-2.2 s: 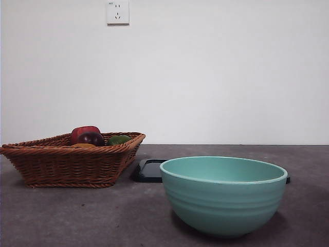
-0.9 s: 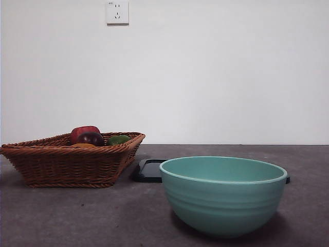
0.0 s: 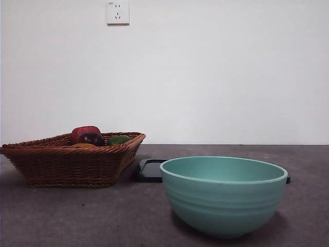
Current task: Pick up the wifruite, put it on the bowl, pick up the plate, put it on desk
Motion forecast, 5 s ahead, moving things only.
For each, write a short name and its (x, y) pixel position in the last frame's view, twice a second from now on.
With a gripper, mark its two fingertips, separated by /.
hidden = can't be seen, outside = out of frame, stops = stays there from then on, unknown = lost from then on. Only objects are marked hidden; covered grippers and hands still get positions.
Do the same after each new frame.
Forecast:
orange-brown fruit: (82, 156) (82, 156) (82, 156) (82, 156) (82, 156) (82, 156) (82, 156) (80, 136) (94, 75) (138, 17) (197, 58)
left black gripper: outside outside outside outside (47, 99)/(98, 85) (51, 130)/(101, 121) (58, 163)/(100, 161) (62, 141)/(95, 142) (75, 81)/(115, 80) (117, 30)/(165, 18) (175, 76)/(228, 61)

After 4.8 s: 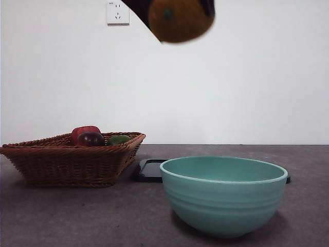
orange-brown fruit: (181, 18) (224, 125) (219, 180) (218, 182) (218, 192) (220, 195) stops
left black gripper: (160, 41)/(211, 17) (200, 134)/(256, 135) (197, 186)/(250, 195) (195, 189)/(248, 199) (193, 182)/(252, 191) (196, 144)/(268, 146) outside outside outside outside outside

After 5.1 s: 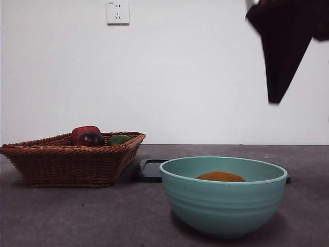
orange-brown fruit: (220, 195) (220, 195) (211, 173) (200, 146) hidden hidden hidden hidden hidden hidden hidden
teal bowl: (224, 196) (224, 196) (215, 174) (205, 146) (200, 130) (205, 155) stops
right black gripper: (274, 103)/(328, 119) (253, 178)/(315, 180) (246, 166)/(283, 165) (239, 136)/(248, 134) (227, 122)/(231, 122) (230, 150)/(234, 150) (228, 73)/(263, 76) outside outside outside outside

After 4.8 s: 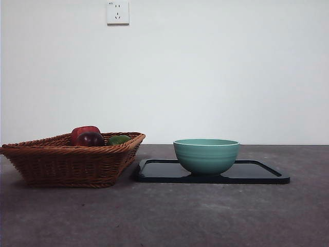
orange-brown fruit: hidden hidden hidden hidden hidden hidden hidden (206, 140) (202, 95) (179, 39) (74, 34)
left black gripper: outside outside (157, 41)/(211, 15) (176, 97)/(227, 86) (183, 132)/(230, 127) (186, 143)/(231, 140) (189, 155)/(228, 154) (193, 148)/(225, 149) (189, 101)/(222, 102) (164, 44)/(203, 46) (54, 44)/(102, 50)

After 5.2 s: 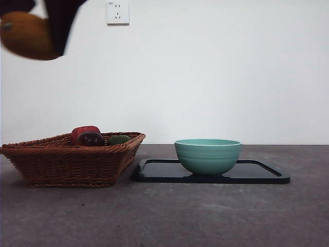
orange-brown fruit: (31, 35) (61, 95) (84, 140) (87, 156) stops
left black gripper: (8, 47)/(61, 56) (46, 100)/(87, 104) (69, 145)/(104, 150) (68, 161)/(104, 166) (60, 153)/(113, 156) (63, 76)/(114, 66) outside outside outside outside outside

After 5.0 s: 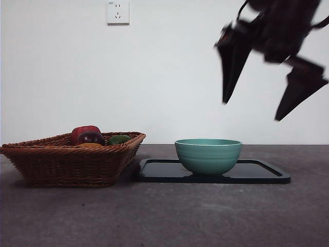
teal bowl: (208, 156) (208, 156) (211, 137) (215, 120) (215, 184) (215, 195) stops
right black gripper: (225, 103)/(277, 120) (220, 145)/(247, 150) (235, 133)/(245, 134) (249, 113)/(256, 111) (251, 182)/(261, 175) outside outside outside outside outside outside

